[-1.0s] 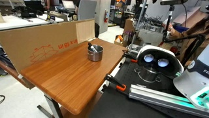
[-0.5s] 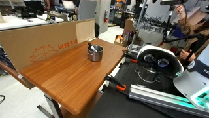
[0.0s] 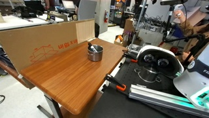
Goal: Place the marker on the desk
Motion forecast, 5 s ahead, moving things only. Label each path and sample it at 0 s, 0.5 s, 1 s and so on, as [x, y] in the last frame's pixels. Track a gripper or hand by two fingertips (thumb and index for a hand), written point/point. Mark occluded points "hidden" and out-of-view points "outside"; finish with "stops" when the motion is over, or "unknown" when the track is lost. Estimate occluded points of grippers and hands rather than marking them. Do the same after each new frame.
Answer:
black and white marker: [93, 49] [93, 49] [93, 49] [93, 49] [93, 49] [93, 49] [93, 49] [94, 49] [94, 49] [94, 47] [94, 41]
human hand on the left: [178, 12]/[175, 13] [175, 17]/[172, 17] [173, 21]/[170, 21] [172, 24]/[168, 25] [170, 27]/[167, 28] [168, 30]/[165, 30] [167, 32]/[163, 31] [168, 32]/[164, 32] [170, 29]/[167, 29] [171, 24]/[167, 25] [169, 19]/[166, 19]
human hand on the right: [184, 53]/[182, 56] [183, 54]/[181, 57] [182, 54]/[180, 57] [182, 55]/[180, 57] stops
gripper: [135, 12]/[128, 7] [125, 20]/[116, 17] [113, 30]/[102, 30] [111, 33]/[100, 37] [106, 35]/[95, 40] [101, 37]/[91, 42] [98, 40]/[88, 46] [95, 43]/[90, 46] [92, 44]/[90, 45] [91, 45]/[89, 46] [93, 39]/[90, 40]

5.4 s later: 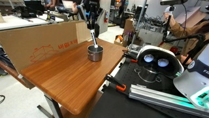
black and white marker: [93, 36] [86, 34] [79, 36] [73, 45] [71, 52] [70, 59] [69, 62] [68, 64] [64, 65] stops
human hand on the left: [168, 14]/[164, 15] [163, 20]/[159, 21] [159, 26]/[155, 27] [158, 32]/[154, 33] [158, 37]/[154, 38] [158, 40]/[154, 41] [158, 40]/[154, 41] [159, 37]/[155, 38] [162, 29]/[158, 30] [166, 20]/[162, 21] [168, 30]/[165, 31]
gripper: [93, 29]/[89, 29] [84, 22]/[80, 20] [80, 29]/[76, 28] [73, 37]/[68, 36] [71, 45]/[67, 44] [71, 53]/[67, 53] [72, 55]/[63, 55] [74, 52]/[58, 52] [72, 48]/[54, 48] [73, 37]/[54, 34] [79, 30]/[61, 26]

